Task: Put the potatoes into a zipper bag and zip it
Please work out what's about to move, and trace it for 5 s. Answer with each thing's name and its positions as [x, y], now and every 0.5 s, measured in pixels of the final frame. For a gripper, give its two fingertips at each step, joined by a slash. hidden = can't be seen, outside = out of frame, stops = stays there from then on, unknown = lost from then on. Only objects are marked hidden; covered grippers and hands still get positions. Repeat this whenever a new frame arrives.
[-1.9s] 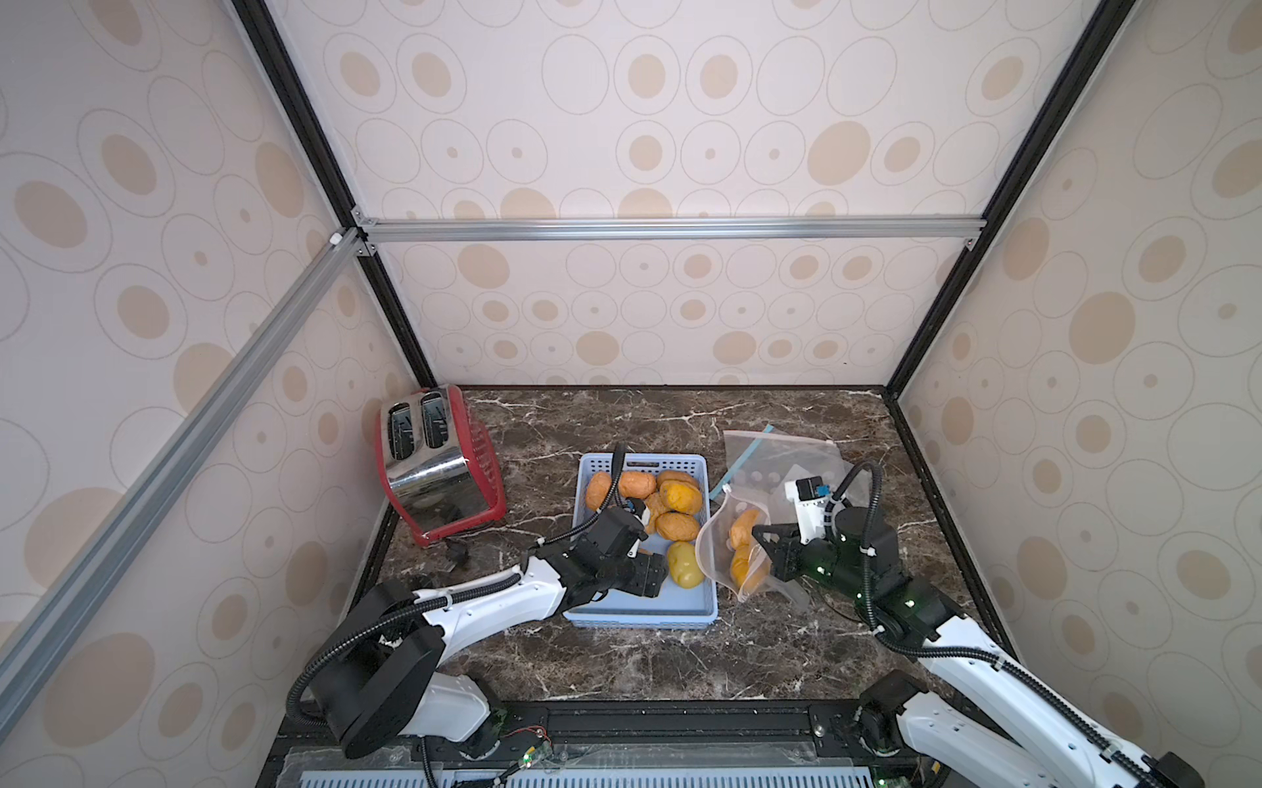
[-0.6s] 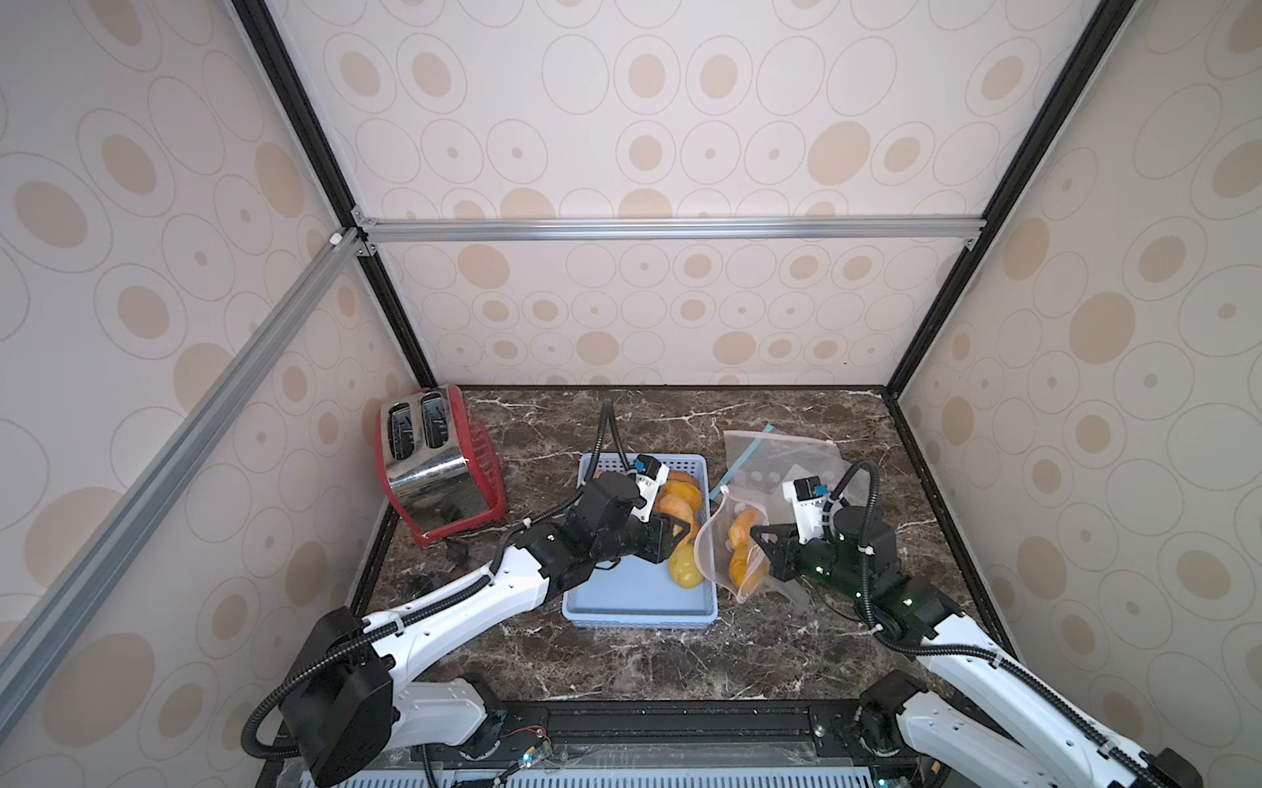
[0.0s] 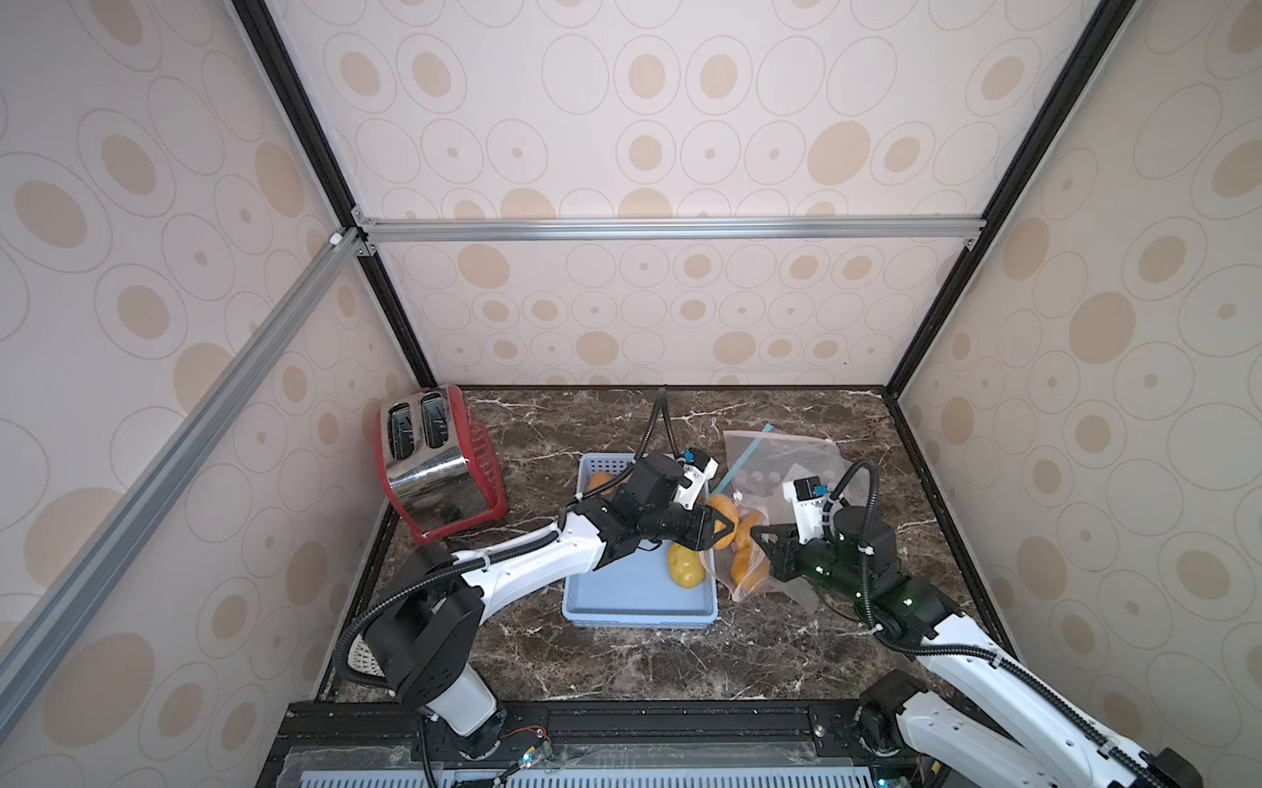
clear dotted zipper bag with potatoes: [753, 548] [753, 548] [751, 538] [755, 524] [751, 520] [749, 518] [744, 521] [740, 514] [710, 494] [643, 554] [649, 567]
orange potato: [720, 520] [722, 520] [692, 489] [680, 492] [708, 488] [724, 490] [724, 497] [726, 497] [686, 487] [625, 563] [627, 577]
reddish-orange potato: [749, 530] [749, 530] [741, 518] [753, 512] [746, 514] [743, 516] [743, 519] [750, 521] [735, 506] [601, 558] [607, 567]
golden potato: [747, 565] [749, 565] [738, 542] [747, 532] [738, 532] [735, 533] [733, 534] [735, 532] [716, 520] [655, 579] [653, 587]
robot's left gripper: [715, 521]/[732, 527] [714, 520]/[732, 527] [684, 492]/[706, 500] [668, 498]/[690, 505] [686, 494]/[707, 502] [715, 499]/[734, 506] [716, 483]/[749, 494] [681, 451]/[719, 465] [585, 457]/[625, 463] [540, 480]/[584, 493] [576, 501]/[606, 543]
robot's right gripper: [753, 530]/[754, 530] [752, 530]/[753, 530] [758, 500]/[759, 500] [779, 484]/[779, 485] [747, 479]/[748, 480] [743, 489]/[744, 489] [741, 490]/[742, 490] [747, 486]/[748, 486] [699, 452]/[700, 452] [660, 524]/[661, 524] [675, 544]/[675, 543]

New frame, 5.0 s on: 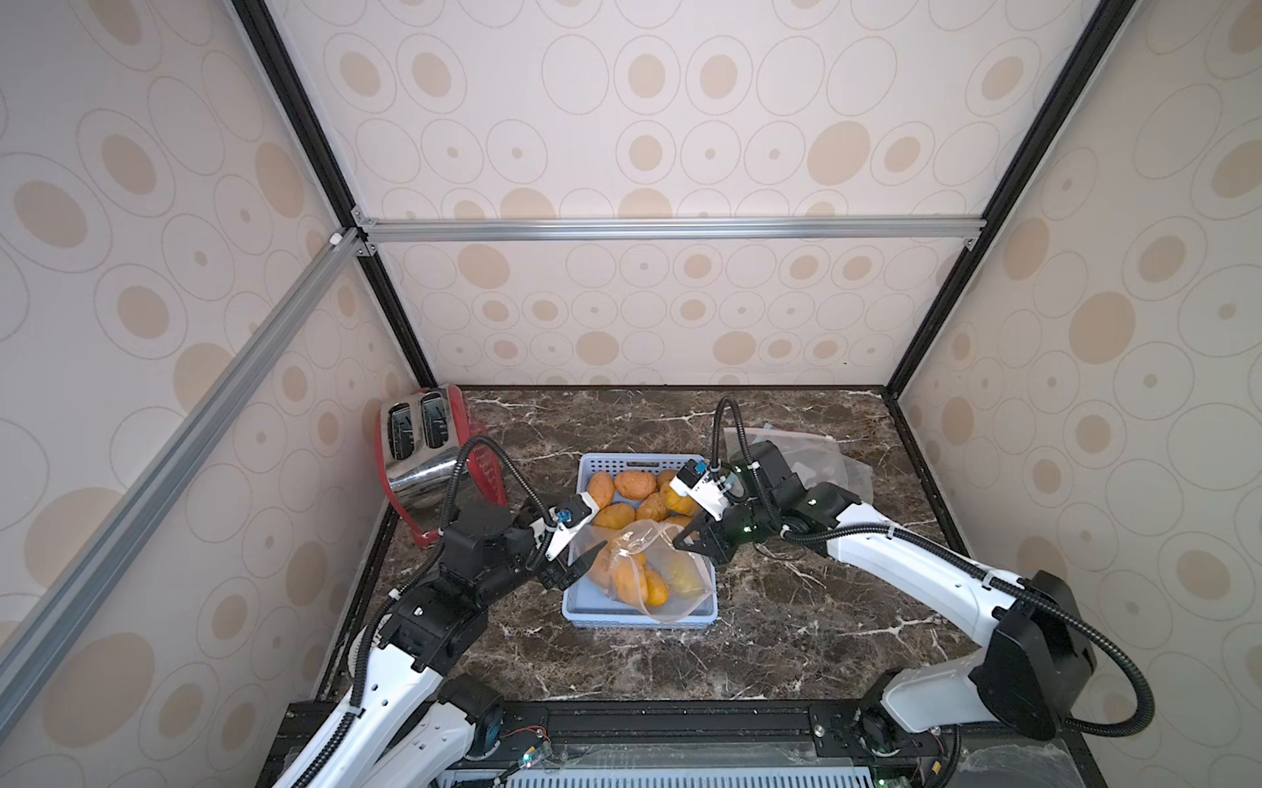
orange potato: [627, 577] [628, 577] [629, 577] [630, 577] [632, 575] [634, 574] [643, 556] [640, 550] [639, 554] [640, 558] [645, 563]
reddish-orange potato: [607, 567] [610, 570] [611, 571] [612, 571] [612, 571] [613, 571] [616, 567] [620, 580] [620, 586] stops
robot's left gripper: [576, 501]/[606, 544] [614, 525]/[625, 557] [619, 532]/[629, 562] [622, 547]/[626, 558] [622, 551]/[623, 557] [621, 554]/[621, 555] [622, 540]/[623, 542] [629, 526]/[629, 527] [625, 537]/[626, 538] [623, 543]/[624, 544] [609, 525]/[609, 526]
robot's right gripper: [675, 544]/[675, 543] [675, 541]/[675, 540] [674, 540]/[675, 539] [675, 542]/[676, 541] [675, 541]/[676, 540] [675, 541]/[676, 540] [678, 541]/[690, 515] [644, 567]/[644, 528] [632, 552]/[631, 520] [628, 543]/[628, 538] [649, 554]/[649, 549]

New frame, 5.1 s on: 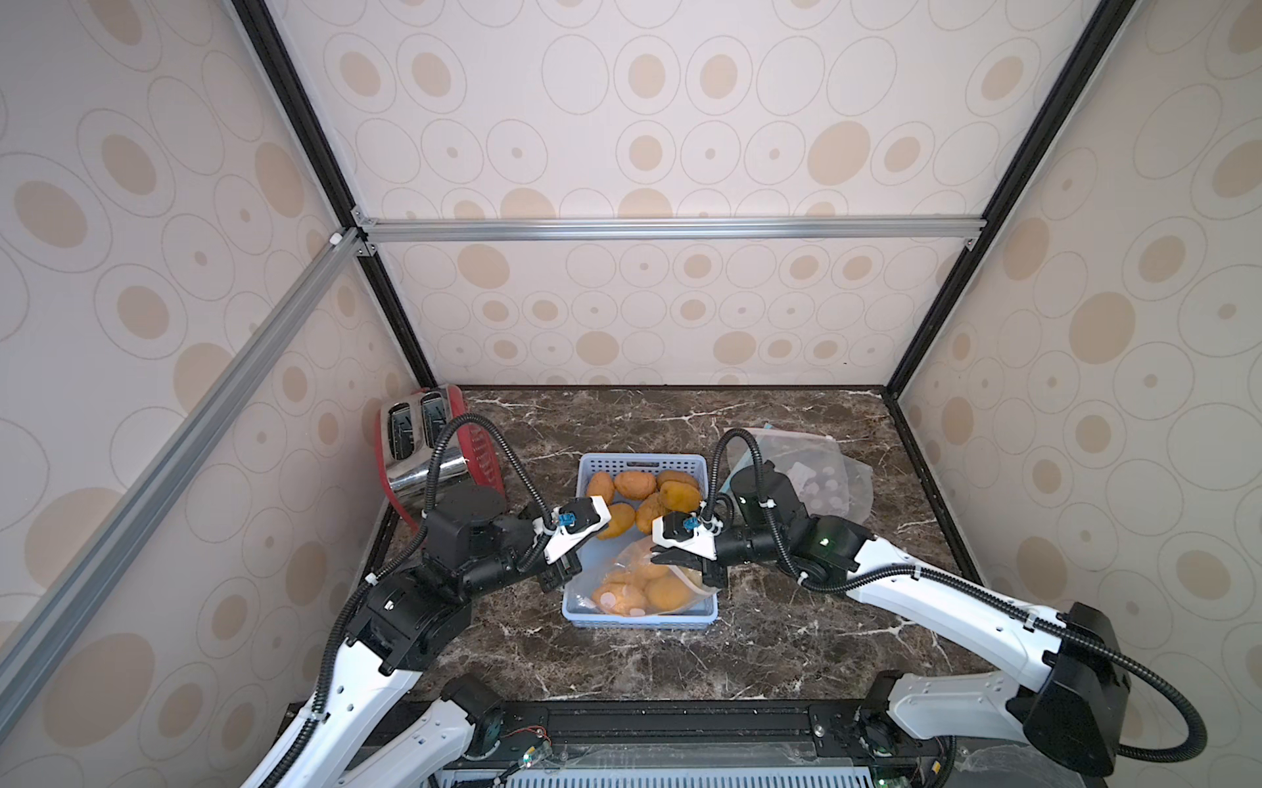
clear dotted zipper bag with potatoes: [641, 579] [642, 579] [644, 580] [645, 580] [645, 578] [643, 577] [640, 573] [637, 569] [637, 565] [633, 560] [613, 523]
orange potato: [647, 563] [647, 564] [647, 566] [647, 567] [647, 565] [646, 562] [643, 558] [641, 555] [641, 554] [637, 549] [610, 507]
reddish-orange potato: [619, 597] [619, 597] [620, 596] [621, 594] [620, 593] [615, 592] [608, 589] [603, 586] [599, 584] [596, 582] [578, 547]
golden potato: [666, 591] [667, 591] [669, 591] [670, 590] [669, 590] [664, 591] [659, 592] [655, 592] [655, 589] [653, 585] [634, 541]
robot's left gripper: [607, 524]/[608, 525] [629, 535]/[639, 576] [639, 544]/[645, 572] [646, 558]/[646, 560] [645, 551]/[645, 552] [639, 547]/[640, 549] [624, 540]/[625, 541] [606, 516]/[607, 517] [597, 511]/[598, 512] [593, 510]/[594, 511] [588, 466]/[589, 467]
robot's right gripper: [654, 558]/[654, 553] [650, 561]/[650, 556] [647, 564]/[647, 559] [646, 558]/[646, 554] [655, 554]/[655, 549] [670, 555]/[670, 550] [681, 553]/[682, 548] [691, 554]/[692, 549] [713, 560]/[714, 555] [727, 563]/[729, 559] [720, 562]/[732, 536]

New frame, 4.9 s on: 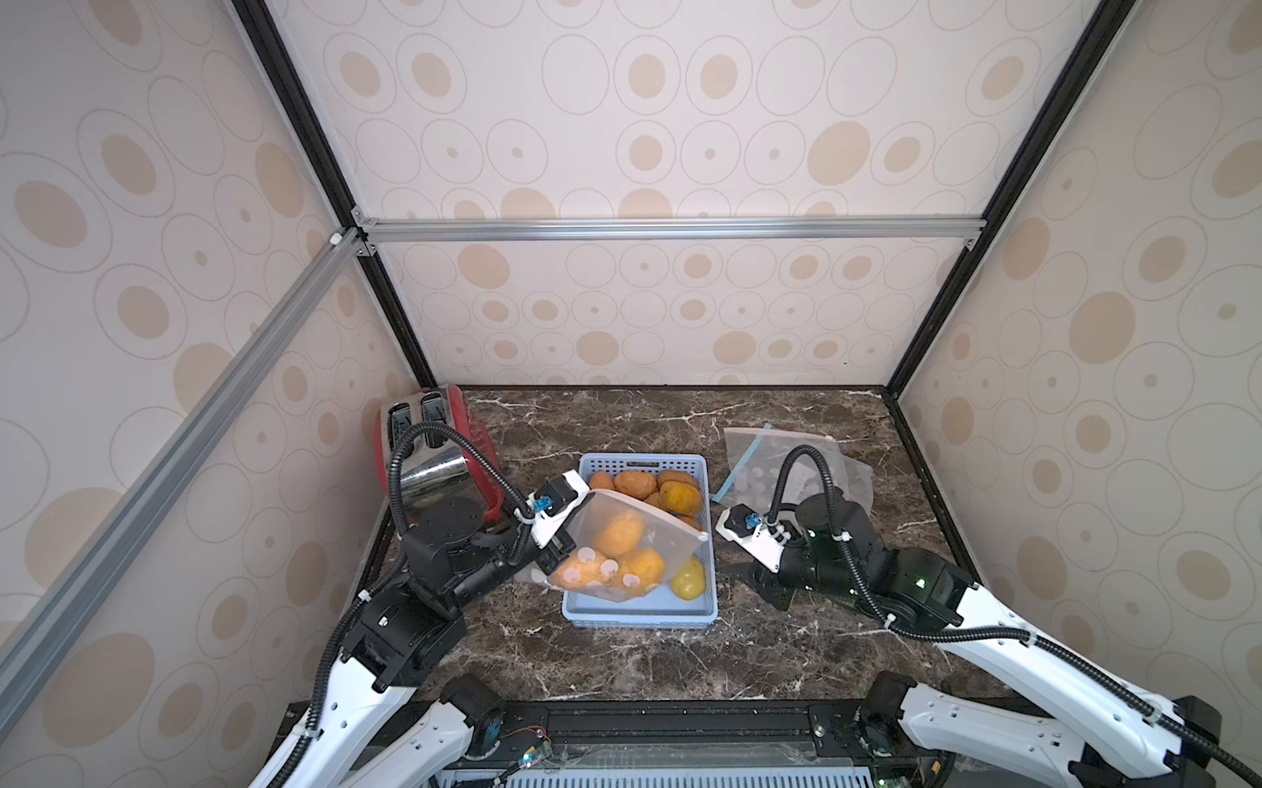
clear dotted zipper bag with potatoes: [619, 548] [590, 444] [565, 429] [516, 421] [535, 457] [540, 472] stops
clear bag with pink zipper: [787, 475] [787, 475] [787, 475] [787, 475] [787, 475] [787, 475] [787, 475] [786, 476] [785, 477] [797, 486] [819, 504]
clear bag with blue zipper: [795, 487] [795, 487] [795, 487] [795, 487] [795, 487] [795, 487] [795, 487] [793, 486] [791, 485] [800, 493] [822, 507]
orange potato: [619, 532] [586, 430] [579, 419] [522, 407] [539, 440] stops
reddish-orange potato: [580, 569] [572, 476] [572, 463] hidden [523, 502] stops
golden potato: [641, 569] [609, 457] [594, 455] hidden [564, 469] stops
robot's left gripper: [592, 489]/[593, 491] [562, 385]/[563, 385] [515, 414]/[516, 414] [495, 362]/[497, 363] [512, 451]/[562, 465] [466, 400]/[529, 402] [512, 481]/[561, 486] [509, 493]/[557, 497] [509, 494]/[556, 497] [511, 494]/[556, 498] [520, 498]/[563, 502]
robot's right gripper: [723, 567]/[732, 545] [708, 551]/[720, 526] [717, 571]/[728, 547] [713, 573]/[724, 552] [712, 572]/[725, 548] [744, 494]/[775, 490] [733, 445]/[763, 447] [719, 441]/[747, 440] [728, 448]/[736, 446] [735, 460]/[737, 459] [753, 542]/[754, 540]

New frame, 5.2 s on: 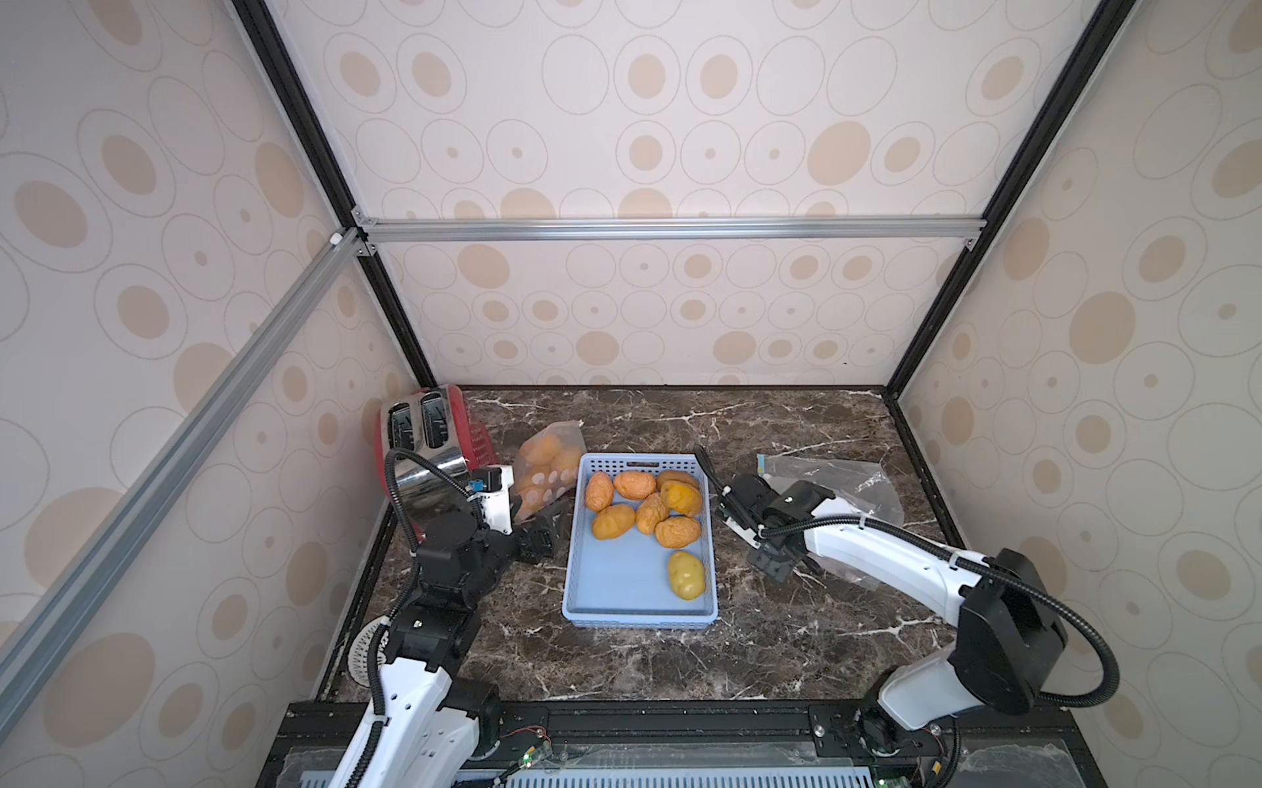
clear bag with pink zipper: [828, 512] [825, 516] [821, 521] [819, 524] [822, 526] [821, 516] [791, 499] [755, 492] [744, 494] [738, 496] [734, 501]
robot's left gripper: [524, 499]/[567, 504] [523, 499]/[566, 504] [520, 499]/[564, 503] [519, 499]/[563, 503] [519, 499]/[563, 503] [519, 499]/[562, 503] [546, 481]/[582, 487] [672, 498]/[701, 509] [693, 485]/[715, 490] [694, 484]/[706, 486] [697, 483]/[698, 483]
robot's right gripper: [782, 554]/[785, 549] [783, 528]/[810, 507] [746, 512]/[773, 504] [751, 517]/[769, 512] [765, 517]/[774, 514] [772, 519]/[774, 519] [758, 466]/[759, 466] [717, 472]/[718, 472] [712, 477]/[714, 477] stops

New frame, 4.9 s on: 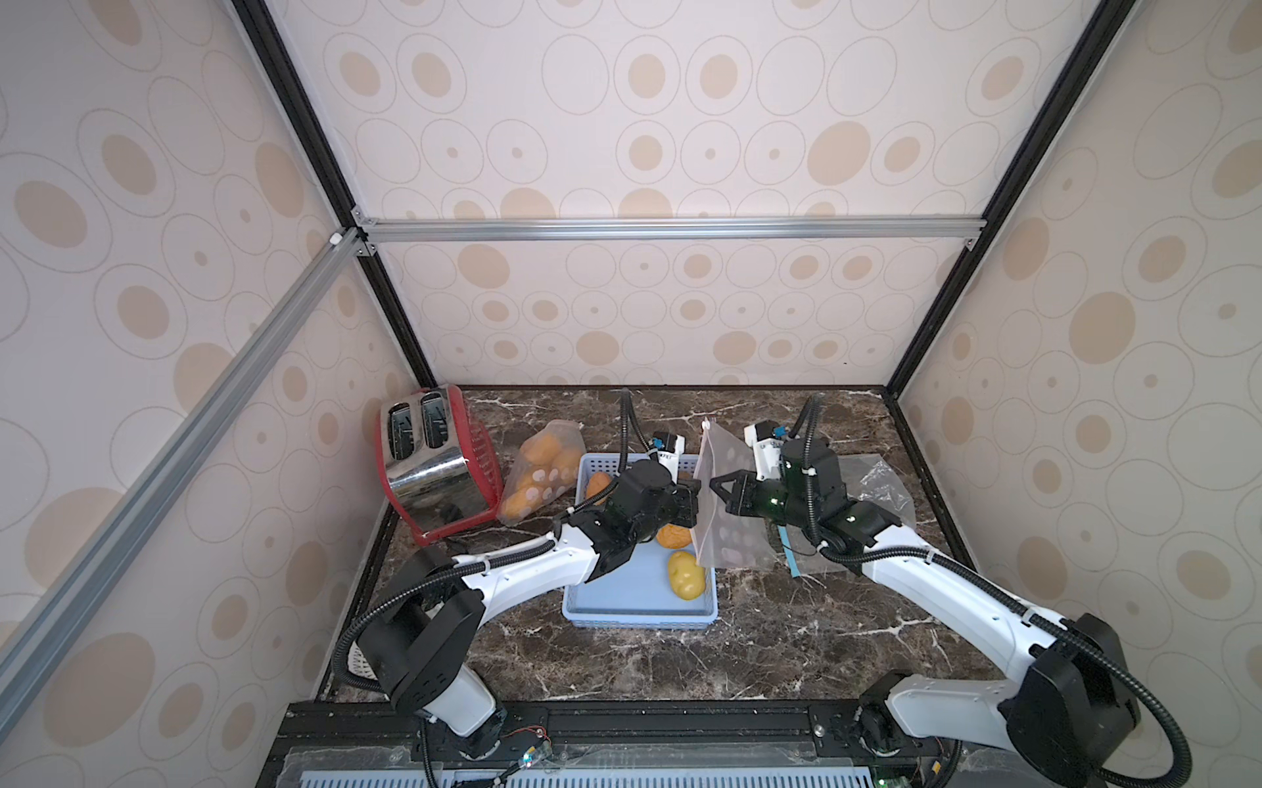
clear bag with pink zipper: [735, 502] [726, 493] [716, 484] [755, 483] [810, 500] [844, 520] [777, 526] stops
robot's left gripper: [698, 483]/[699, 483] [681, 469]/[682, 469] [680, 460]/[681, 460] [696, 464]/[726, 474] [718, 465]/[748, 480] [649, 500]/[683, 508] [642, 529]/[676, 534] [663, 540]/[697, 545] [662, 570]/[698, 577] [674, 572]/[702, 576] [675, 566]/[701, 570]
robot's right gripper: [712, 483]/[713, 483] [721, 487]/[722, 487] [724, 482]/[725, 482] [785, 471]/[787, 471] [831, 491]/[833, 490] [798, 491]/[800, 491] [732, 510]/[734, 510] stops

